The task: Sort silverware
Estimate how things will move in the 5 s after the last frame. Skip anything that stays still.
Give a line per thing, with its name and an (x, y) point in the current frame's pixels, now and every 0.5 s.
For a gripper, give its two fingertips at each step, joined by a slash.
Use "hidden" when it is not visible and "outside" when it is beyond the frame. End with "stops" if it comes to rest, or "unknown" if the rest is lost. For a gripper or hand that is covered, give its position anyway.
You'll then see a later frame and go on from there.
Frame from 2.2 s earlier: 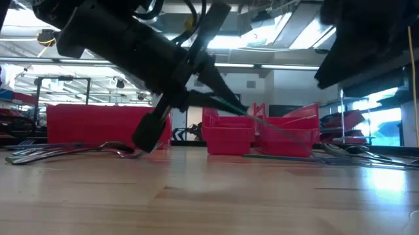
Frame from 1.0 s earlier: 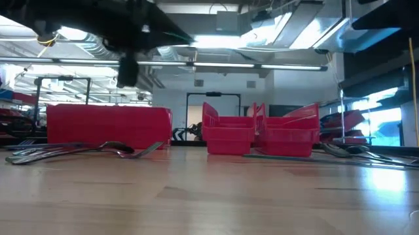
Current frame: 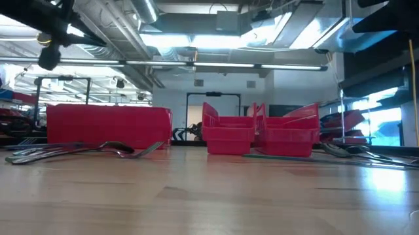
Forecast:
iridescent utensil with teal handle: (113, 48) (98, 60) (117, 81) (117, 92) (116, 97) (115, 103) (117, 109) hidden hidden hidden hidden
robot's left gripper: (106, 46)/(106, 46) (88, 56)/(88, 56) (107, 72)/(107, 72) (110, 85)/(110, 85) (105, 92)/(105, 92) (109, 98)/(109, 98) (105, 100)/(109, 98) (85, 107)/(91, 106) (92, 104)/(97, 103) (141, 34)/(141, 30) (158, 17)/(156, 15)
robot's right gripper: (362, 6)/(355, 30) (342, 24)/(342, 43) (342, 29)/(341, 46) (343, 31)/(342, 47) (344, 36)/(343, 50) (345, 37)/(344, 52) (345, 38)/(344, 52) (347, 47)/(346, 59) (347, 47)/(346, 59) (348, 51)/(345, 61) (325, 85)/(327, 86)

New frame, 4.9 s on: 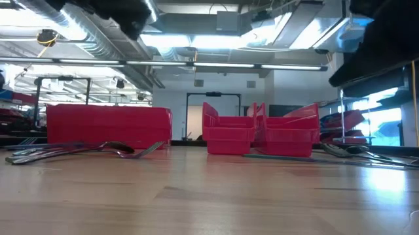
robot's left gripper: (153, 15)/(150, 12) (199, 61)/(199, 61) (211, 79)/(211, 79) (210, 80)/(210, 80) (210, 81)/(210, 81) (211, 81)/(211, 81) (212, 83)/(212, 83) (212, 83)/(212, 83) (212, 84)/(212, 84) (212, 85)/(212, 85) (207, 113)/(207, 113)
robot's right gripper: (330, 85)/(331, 86) (318, 102)/(319, 99) (292, 131)/(302, 132) (289, 143)/(297, 142) (297, 154)/(304, 152) (290, 164)/(297, 162) (295, 168)/(299, 167) (297, 169)/(300, 168) (298, 169)/(300, 169) (294, 168)/(294, 167) (294, 171)/(293, 171)

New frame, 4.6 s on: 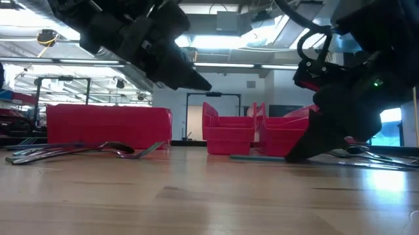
iridescent fork: (92, 152) (92, 152) (92, 152) (93, 152) (96, 153) (99, 154) stops
robot's left gripper: (211, 90)/(211, 90) (205, 115)/(205, 115) (200, 117)/(200, 117) (201, 117)/(201, 117) (191, 125)/(191, 125) (211, 147)/(211, 147) (233, 127)/(233, 126) (237, 119)/(237, 118) (236, 120)/(237, 120) (236, 138)/(244, 125) (226, 159)/(247, 135)
robot's right gripper: (292, 168)/(293, 167) (296, 172)/(295, 172) (302, 174)/(300, 174) (309, 175)/(306, 174) (311, 168)/(308, 165) (301, 157)/(300, 155) (302, 161)/(301, 159) stops

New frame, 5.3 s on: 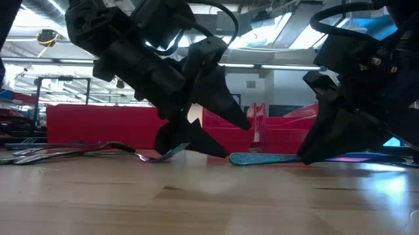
robot's left gripper: (229, 156)/(250, 131) (228, 162)/(249, 135) (252, 175)/(279, 148) (252, 178)/(276, 148) (252, 179)/(273, 150) (251, 178)/(270, 157) (252, 176)/(263, 165) (261, 167)/(262, 166) (259, 169)/(261, 168) (258, 171)/(258, 171) (257, 172)/(258, 172)
robot's right gripper: (301, 161)/(300, 159) (301, 161)/(300, 159) (301, 161)/(300, 159) (301, 161)/(300, 159) (301, 160)/(300, 159) (300, 160)/(299, 158) (300, 159)/(299, 158) (298, 157)/(297, 155) (297, 157)/(296, 156) (292, 154)/(292, 153) (290, 138)/(289, 137)

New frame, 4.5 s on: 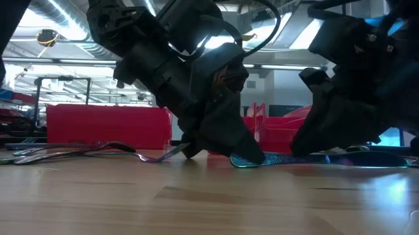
robot's left gripper: (258, 171)/(258, 171) (257, 172)/(258, 172) (256, 170)/(256, 170) (255, 170)/(256, 170) (255, 170)/(256, 170) (256, 169)/(256, 169) (255, 170)/(257, 170) (266, 159)/(273, 161) (278, 166)/(288, 169) (267, 164)/(278, 167) (269, 173)/(275, 175)
robot's right gripper: (292, 154)/(292, 153) (290, 138)/(289, 137) (297, 131)/(296, 131) (310, 143)/(298, 143) (305, 162)/(294, 157) (308, 169)/(305, 168) (308, 170)/(307, 170) stops

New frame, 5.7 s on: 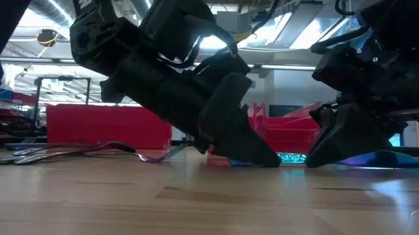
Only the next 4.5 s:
iridescent table knife: (325, 159) (319, 147) (311, 123) (291, 63) (277, 43) (268, 40) (264, 47) (275, 95) (268, 97) (270, 100)
robot's left gripper: (270, 183)/(270, 183) (271, 177)/(271, 177) (281, 115)/(281, 115) (271, 52)/(271, 52) (254, 34)/(254, 34) (260, 35)/(260, 35) (261, 50)/(261, 50) (270, 88)/(270, 88) (263, 92)/(263, 92) (268, 93)/(268, 93)
robot's right gripper: (309, 169)/(309, 169) (295, 106)/(287, 109) outside outside outside outside outside outside outside outside

